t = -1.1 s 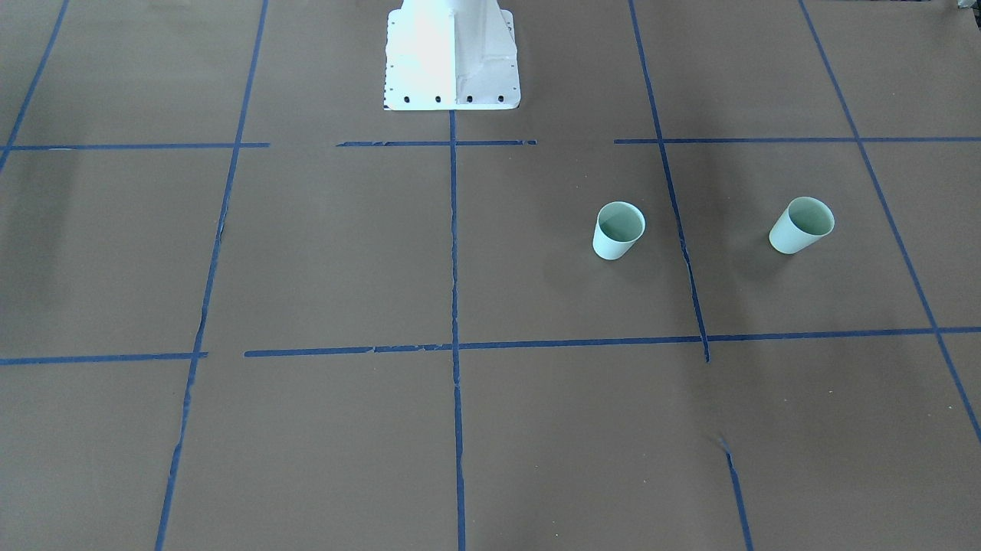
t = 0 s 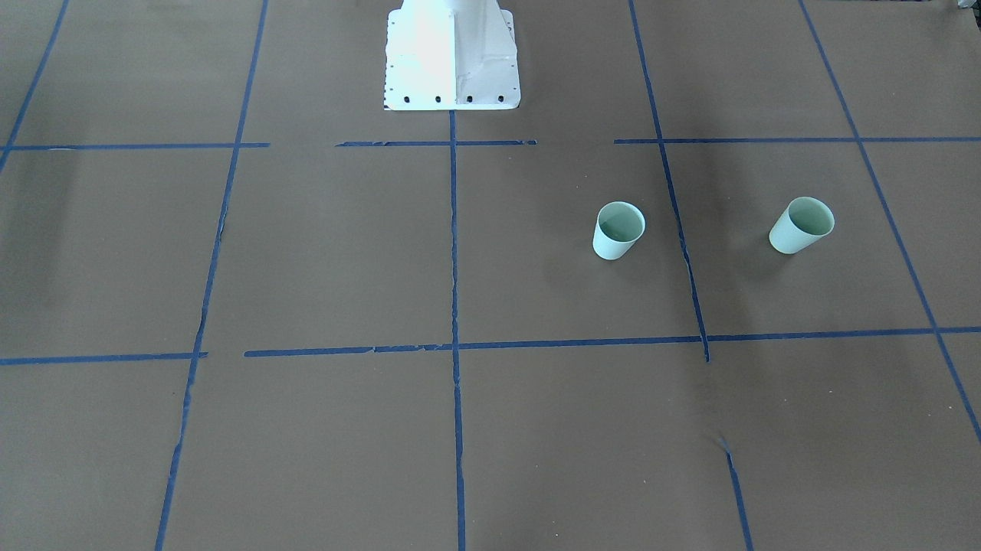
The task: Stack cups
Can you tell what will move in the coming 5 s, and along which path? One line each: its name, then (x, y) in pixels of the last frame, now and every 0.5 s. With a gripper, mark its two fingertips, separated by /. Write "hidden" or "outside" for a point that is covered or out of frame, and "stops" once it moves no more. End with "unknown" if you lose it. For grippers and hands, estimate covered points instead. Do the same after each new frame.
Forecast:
mint green cup: (802, 225) (802, 225) (802, 225) (802, 225) (802, 225) (798, 224) (771, 220) (737, 215) (680, 203) (641, 198) (636, 203)
robot's left gripper: outside outside (921, 213)/(874, 219) (870, 211)/(825, 218) (848, 211)/(804, 217) (822, 218)/(811, 219) (802, 212)/(800, 212) (736, 207)/(735, 207) (661, 186)/(660, 186) (657, 194)/(655, 195) (651, 195)/(650, 196)

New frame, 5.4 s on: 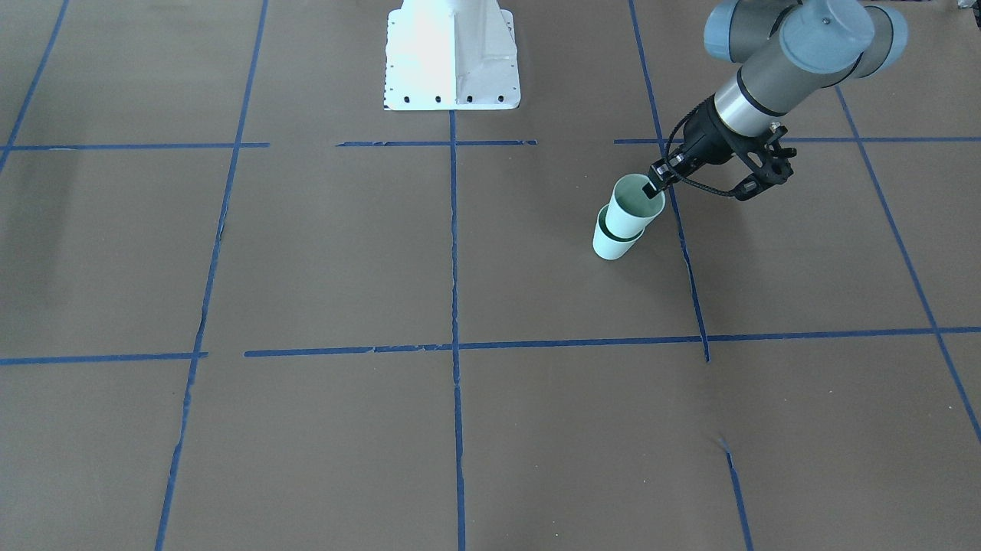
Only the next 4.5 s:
mint green cup: (633, 207) (629, 212) (623, 220) stops
robot's left gripper: (648, 196)/(646, 197) (661, 194)/(641, 202) (809, 209)/(785, 213) outside/(959, 182) outside outside stops

